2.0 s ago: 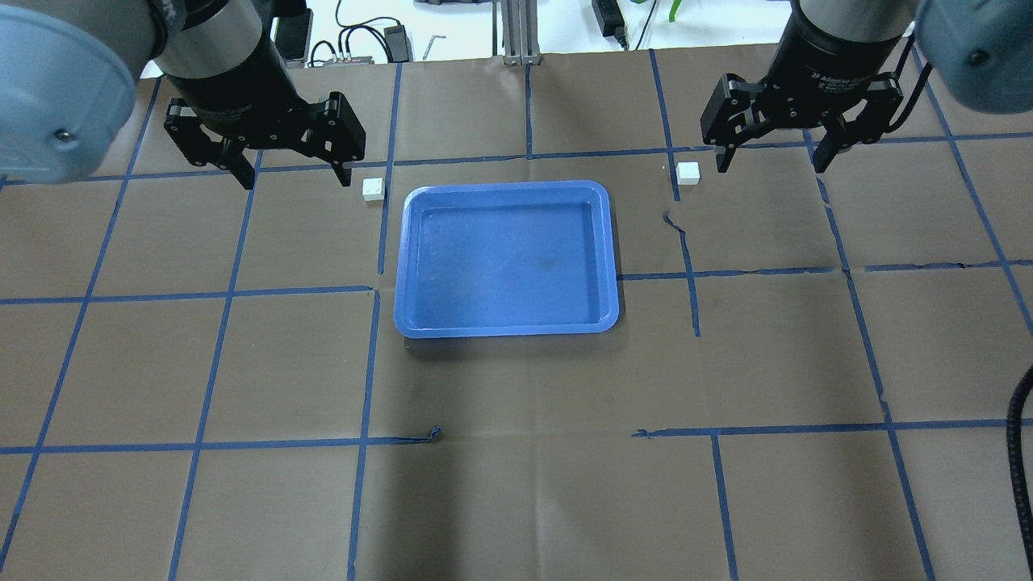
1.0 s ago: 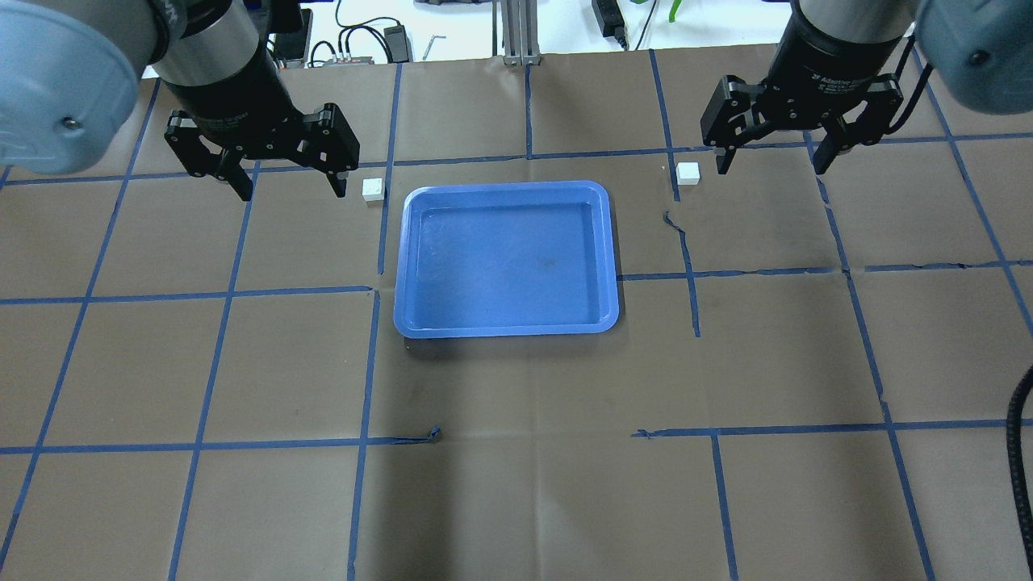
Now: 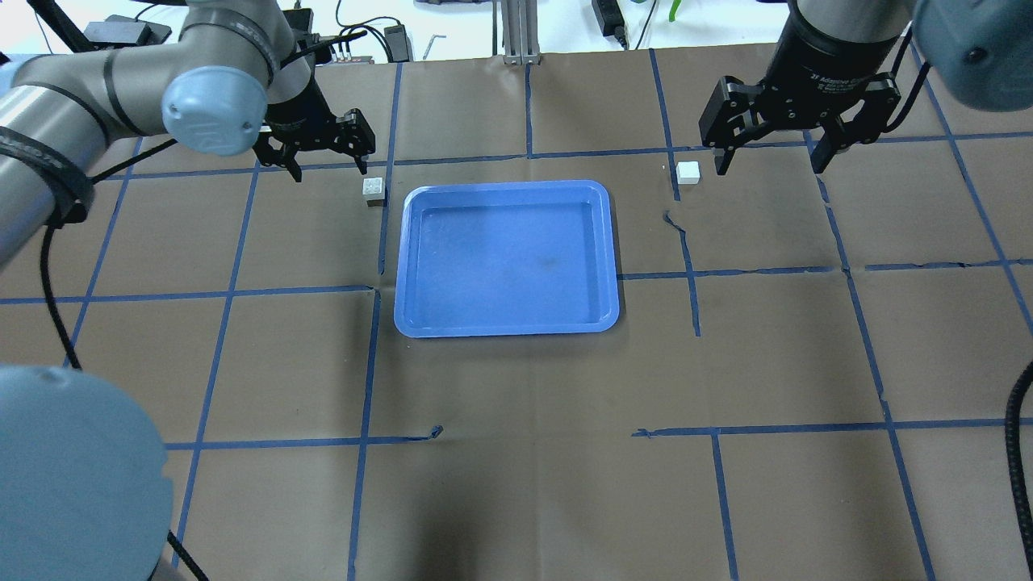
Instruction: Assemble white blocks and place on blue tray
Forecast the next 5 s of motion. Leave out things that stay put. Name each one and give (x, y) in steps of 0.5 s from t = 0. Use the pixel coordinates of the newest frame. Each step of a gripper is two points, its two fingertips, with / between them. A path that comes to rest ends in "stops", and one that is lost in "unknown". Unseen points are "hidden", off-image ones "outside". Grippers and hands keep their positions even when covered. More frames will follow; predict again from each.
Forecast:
small white block: (373, 189) (373, 189) (373, 189) (373, 189) (369, 180) (422, 203) (471, 232) (490, 249) (499, 262) stops
robot's left gripper: (327, 187)/(380, 180) (342, 200)/(390, 194) (356, 199)/(383, 196) (361, 193)/(379, 191) (361, 182)/(379, 182) (418, 202)/(436, 210) (463, 239)/(473, 254) (479, 247)/(486, 264) (483, 256)/(489, 273) (483, 261)/(490, 281) (479, 240)/(492, 279)
robot's right gripper: (724, 171)/(810, 162) (736, 184)/(796, 142) (776, 160)/(783, 98) (795, 118)/(780, 61) (762, 127)/(743, 77) (735, 147)/(723, 101) (711, 164)/(702, 121) (698, 178)/(691, 136) (697, 188)/(689, 146) (695, 196)/(686, 156) (690, 187)/(685, 163)

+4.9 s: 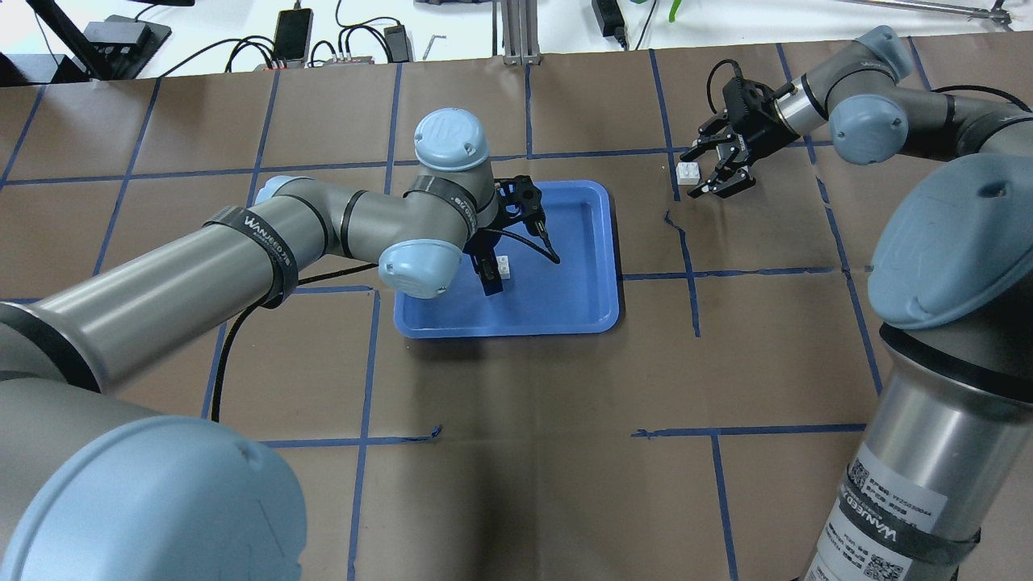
small white block: (688, 173) (695, 159) (705, 139) (684, 158) (662, 178) (587, 212) (539, 241) (532, 254) (527, 261) (521, 265) (518, 268)
robot's left gripper: (480, 246)/(493, 282) (463, 226)/(478, 269) (403, 217)/(423, 272) (319, 208)/(358, 263) (272, 209)/(338, 246) (259, 216)/(342, 226) (256, 214)/(342, 219) (255, 213)/(341, 218) (247, 209)/(333, 212) stops
robot's right gripper: (690, 189)/(685, 161) (689, 179)/(686, 163) (701, 153)/(698, 135) (705, 157)/(702, 137) (646, 199)/(645, 179) (560, 227)/(562, 206) (530, 257)/(532, 237) (528, 266)/(530, 247) (523, 270)/(525, 250) (516, 275)/(518, 256) (516, 276)/(518, 257)

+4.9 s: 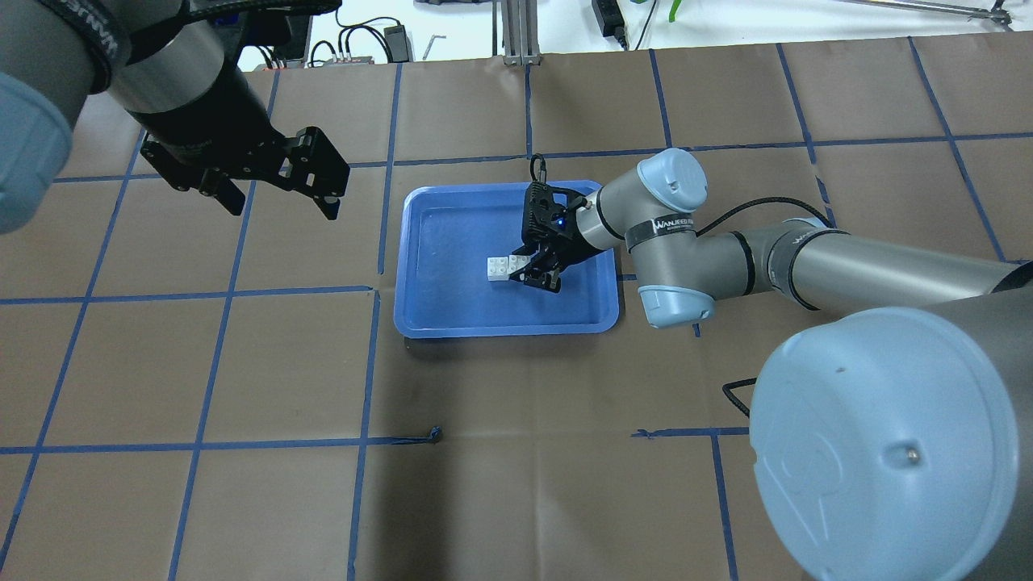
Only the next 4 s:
robot's right gripper: (516, 276)/(518, 257) (516, 276)/(518, 257) (516, 276)/(518, 256) (515, 276)/(518, 256) (515, 278)/(518, 254) (515, 276)/(517, 252) (516, 275)/(522, 240) (543, 242)/(566, 196) (619, 203)/(653, 161)

